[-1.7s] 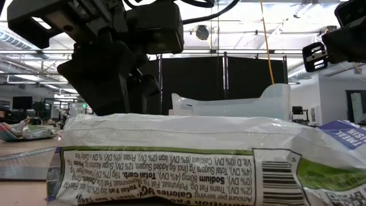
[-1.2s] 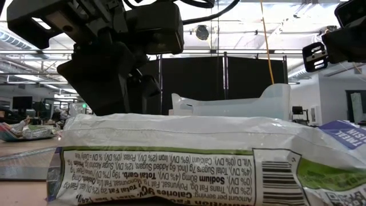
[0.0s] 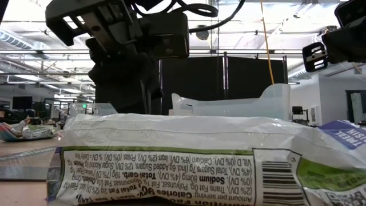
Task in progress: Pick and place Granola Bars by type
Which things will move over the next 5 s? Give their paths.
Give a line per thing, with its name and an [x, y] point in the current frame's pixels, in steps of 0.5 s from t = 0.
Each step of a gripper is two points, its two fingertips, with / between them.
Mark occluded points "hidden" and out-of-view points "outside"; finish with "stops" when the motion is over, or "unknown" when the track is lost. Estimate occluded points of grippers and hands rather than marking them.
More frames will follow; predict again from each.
green and purple granola bar: hidden [200, 121] [193, 88] [173, 53] [173, 34] [182, 30] [212, 66] [235, 90] hidden hidden hidden
robot's left gripper: [147, 137]/[146, 136] [149, 132]/[149, 132] [160, 87]/[160, 87] [149, 69]/[149, 69] [156, 42]/[156, 42] [170, 43]/[170, 43] [197, 75]/[197, 75] [214, 98]/[214, 98] [214, 98]/[214, 96] [215, 97]/[215, 95] [214, 68]/[211, 63]

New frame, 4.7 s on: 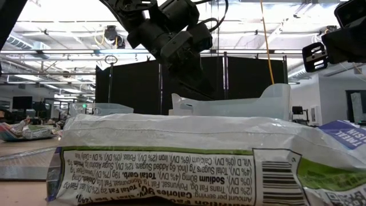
oatmeal raisin granola bar: [213, 161] [213, 161] [213, 161] [213, 161] [213, 161] [216, 160] [206, 150] [182, 142] [149, 144] [185, 152] [182, 154]
robot's left gripper: [216, 97]/[216, 95] [198, 29]/[191, 20] [155, 37]/[152, 35] outside [153, 85]/[152, 85] [157, 92]/[156, 91] [156, 137]/[156, 137] [120, 173]/[120, 173] [102, 138]/[102, 138] [147, 97]/[142, 86] [189, 97]/[191, 75]

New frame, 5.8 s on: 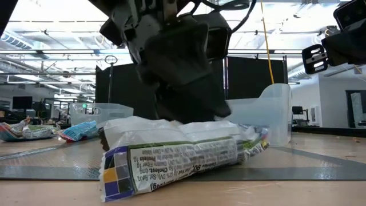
oatmeal raisin granola bar: [182, 154] [192, 151] [190, 148] [191, 135] [198, 106] [203, 79] [200, 62] [175, 37] [178, 28] [209, 64] [223, 80]
robot's left gripper: [219, 132]/[224, 110] [237, 113]/[241, 84] [235, 148]/[243, 126] [238, 150]/[243, 134] [242, 131]/[243, 130] [239, 67]/[239, 66] [229, 63]/[229, 63] [188, 23]/[188, 23] [187, 5]/[187, 4] [226, 52]/[225, 51] [242, 77]/[242, 77]

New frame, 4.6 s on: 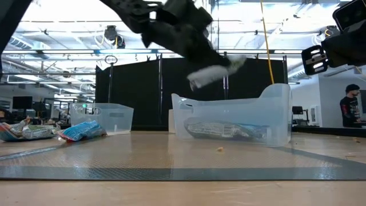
oatmeal raisin granola bar: [216, 73] [224, 82] [226, 84] [227, 85] [237, 88] [270, 99] [273, 102] stops
robot's left gripper: [231, 64]/[231, 64] [242, 77]/[242, 77] [243, 78]/[243, 78] [244, 77]/[244, 77] [243, 78]/[242, 78] [246, 74]/[246, 72] [257, 56]/[256, 53] [289, 25]/[289, 24] outside [143, 27]/[143, 27] [137, 44]/[137, 44]
robot's right gripper: [334, 65]/[334, 65] [334, 65]/[334, 65] [334, 65]/[334, 65] [334, 65]/[334, 65] [334, 65]/[334, 65] [334, 65]/[334, 65] [334, 65]/[334, 65] [334, 65]/[334, 65] [330, 47]/[330, 47] [325, 28]/[325, 28] [326, 13]/[326, 13]

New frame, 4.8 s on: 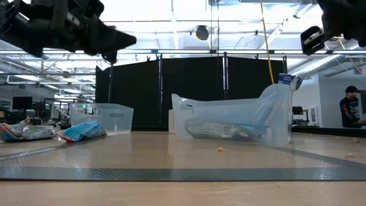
oatmeal raisin granola bar: [273, 102] [273, 102] [273, 102] [272, 102] [259, 105] [252, 118] [252, 126] stops
robot's left gripper: [137, 40]/[136, 40] [137, 45]/[137, 45] [137, 49]/[137, 49] [137, 52]/[136, 52] stops
robot's right gripper: [325, 14]/[325, 14] [303, 45]/[303, 45] [310, 96]/[310, 96] [305, 90]/[305, 90] [283, 90]/[283, 90] [269, 87]/[269, 87] [282, 66]/[282, 66] [318, 52]/[318, 52] [305, 61]/[305, 61] [294, 68]/[294, 68] [287, 75]/[287, 75]

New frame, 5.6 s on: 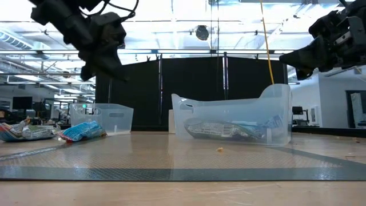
light blue granola bar: [82, 132] [82, 132] [79, 132] [76, 132] [73, 132] [72, 132] [73, 132] [77, 130] [87, 116] [98, 101] [107, 90]
robot's left gripper: [128, 82]/[129, 81] [95, 109]/[96, 108] [90, 128]/[96, 125] [93, 120]/[103, 114] [91, 114]/[100, 110] [83, 117]/[93, 116] [82, 132]/[91, 131] [87, 130]/[88, 130] [130, 88]/[130, 88] [116, 62]/[116, 62] [108, 91]/[108, 91]

